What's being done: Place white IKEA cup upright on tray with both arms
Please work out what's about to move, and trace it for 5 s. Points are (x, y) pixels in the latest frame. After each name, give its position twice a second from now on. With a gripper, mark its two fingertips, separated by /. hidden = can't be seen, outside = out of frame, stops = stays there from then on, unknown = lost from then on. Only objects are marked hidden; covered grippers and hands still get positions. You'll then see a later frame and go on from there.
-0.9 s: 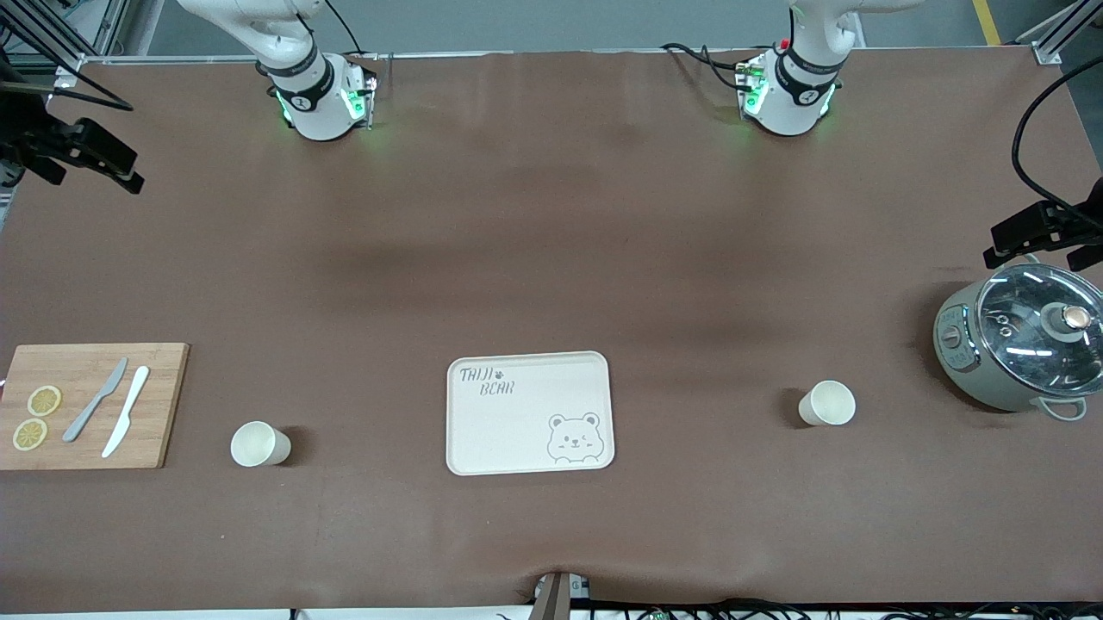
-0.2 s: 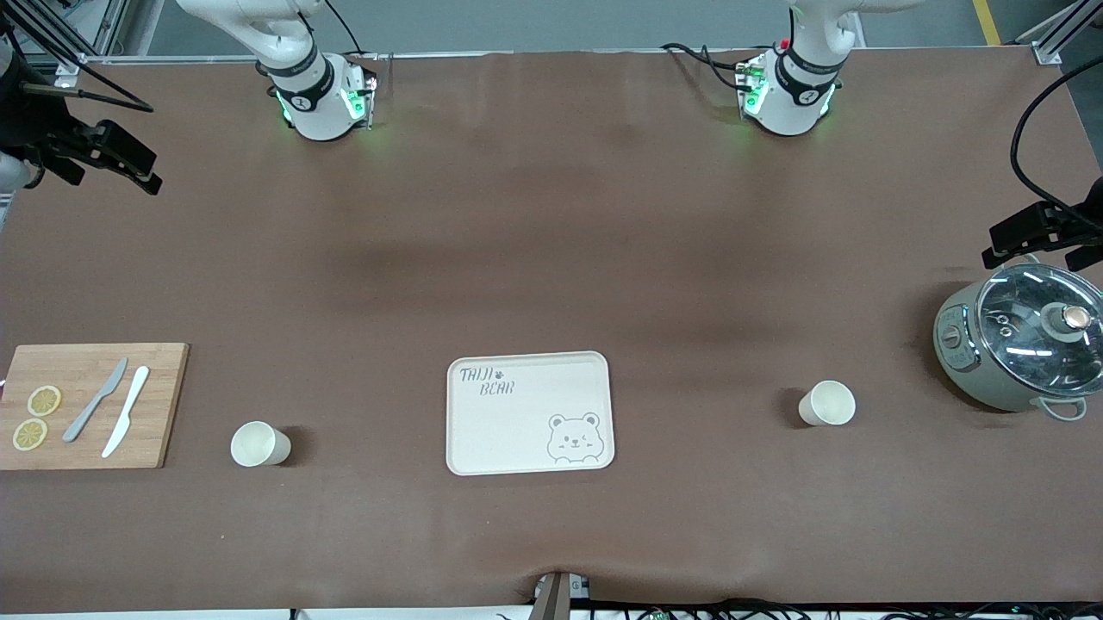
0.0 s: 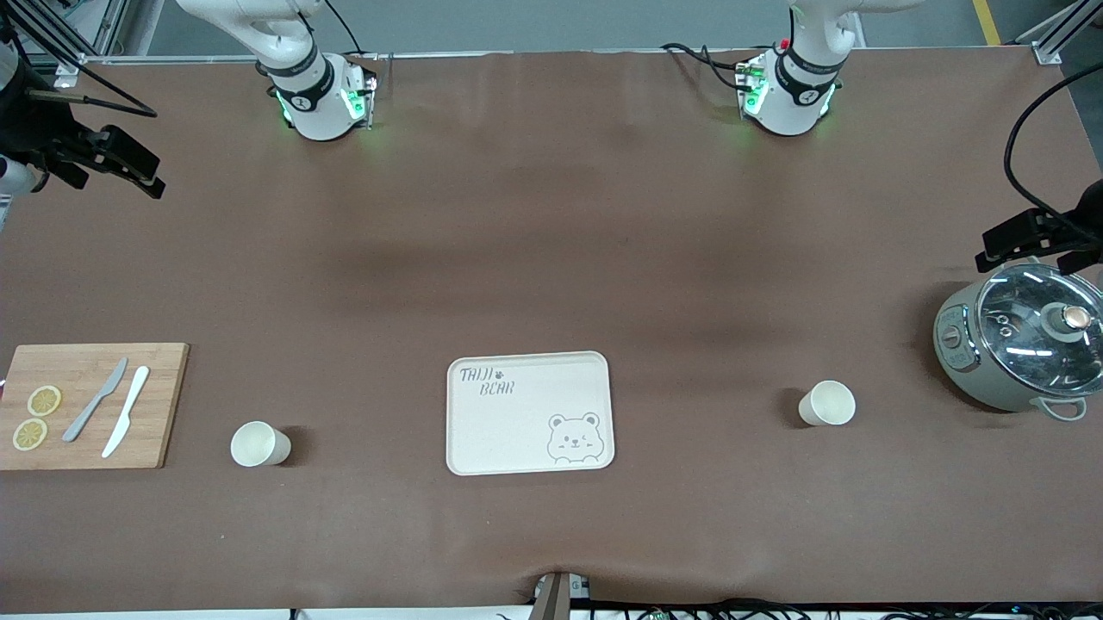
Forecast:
white cup: (827, 403) (827, 403) (827, 403) (827, 403) (827, 403) (827, 403) (825, 403) (821, 409) (770, 408) (690, 402) (621, 398)
robot's left gripper: (980, 267)/(1055, 269) (935, 308)/(1002, 310) (895, 370)/(955, 373) (855, 396)/(909, 400) (825, 404)/(875, 409) (816, 404)/(855, 408) (834, 407)/(839, 407) (835, 413)/(837, 413) (788, 416)/(790, 416) (702, 406)/(703, 406) (634, 400)/(636, 400)
robot's right gripper: (89, 184)/(160, 192) (96, 215)/(165, 223) (105, 330)/(168, 333) (137, 384)/(192, 385) (184, 413)/(234, 413) (209, 434)/(258, 434) (219, 447)/(266, 447) (228, 450)/(265, 449) (250, 449)/(253, 449) (250, 451)/(251, 451) (262, 449)/(264, 450)

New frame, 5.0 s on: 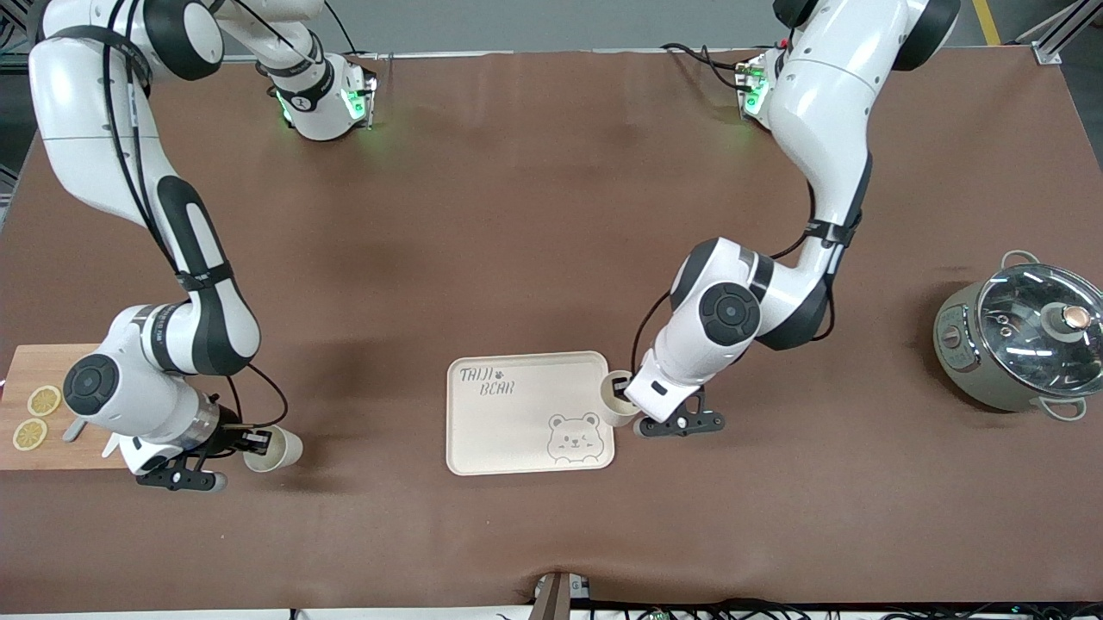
white cup: (272, 449) (347, 446) (416, 430) (441, 420) (466, 410) stops
white cup: (620, 398) (591, 389) stops
robot's left gripper: (633, 400)/(635, 400) (602, 395)/(604, 395) (604, 396)/(606, 395) (592, 393)/(610, 390) (584, 397)/(628, 391) (602, 395)/(652, 388) (687, 394)/(742, 386) (772, 372)/(831, 366) (860, 341)/(924, 337) (909, 297)/(977, 293) (913, 267)/(981, 263)
robot's right gripper: (262, 449)/(264, 450) (337, 443)/(338, 443) (406, 425)/(407, 425) (448, 407)/(450, 408) (464, 406)/(465, 406) (464, 406)/(466, 407) (447, 403)/(477, 416) (419, 390)/(463, 409) (357, 314)/(413, 335) (222, 210)/(287, 226) (85, 178)/(152, 186)

